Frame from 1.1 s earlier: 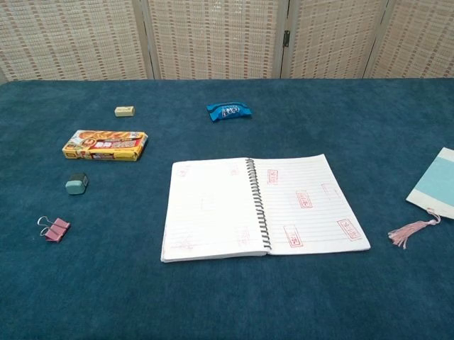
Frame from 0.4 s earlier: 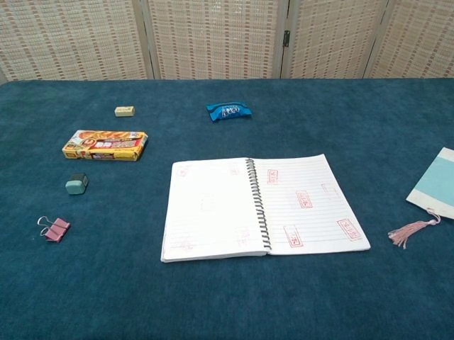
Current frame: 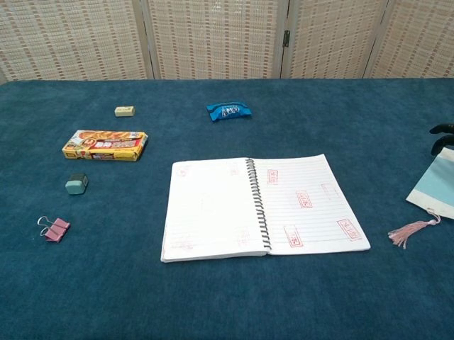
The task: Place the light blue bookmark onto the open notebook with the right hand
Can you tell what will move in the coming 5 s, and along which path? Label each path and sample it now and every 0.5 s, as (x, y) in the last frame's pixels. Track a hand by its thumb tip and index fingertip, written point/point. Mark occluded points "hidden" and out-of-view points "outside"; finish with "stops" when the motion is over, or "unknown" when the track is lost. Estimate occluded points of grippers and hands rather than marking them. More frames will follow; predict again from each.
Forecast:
light blue bookmark with pink tassel: (448, 182) (448, 182) (448, 181) (445, 178) (432, 163) (348, 150) (303, 178) (329, 194) (315, 203) (296, 205) (293, 204)
five-fingered robot hand: (453, 181)/(433, 154) (453, 193)/(413, 167) (453, 198)/(415, 173) (453, 199)/(418, 175) (442, 191)/(407, 159) (369, 175)/(325, 143) (332, 204)/(274, 172) (360, 214)/(298, 191) (343, 216)/(286, 204) (324, 216)/(270, 208) (320, 217)/(267, 208)

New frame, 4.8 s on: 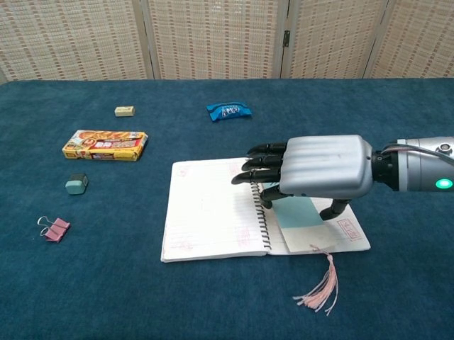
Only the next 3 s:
five-fingered robot hand: (321, 216)/(268, 208) (319, 218)/(266, 208) (316, 217)/(264, 207) (314, 214)/(262, 207) (312, 216)/(259, 209) (317, 212)/(260, 201) (350, 189)/(283, 132)

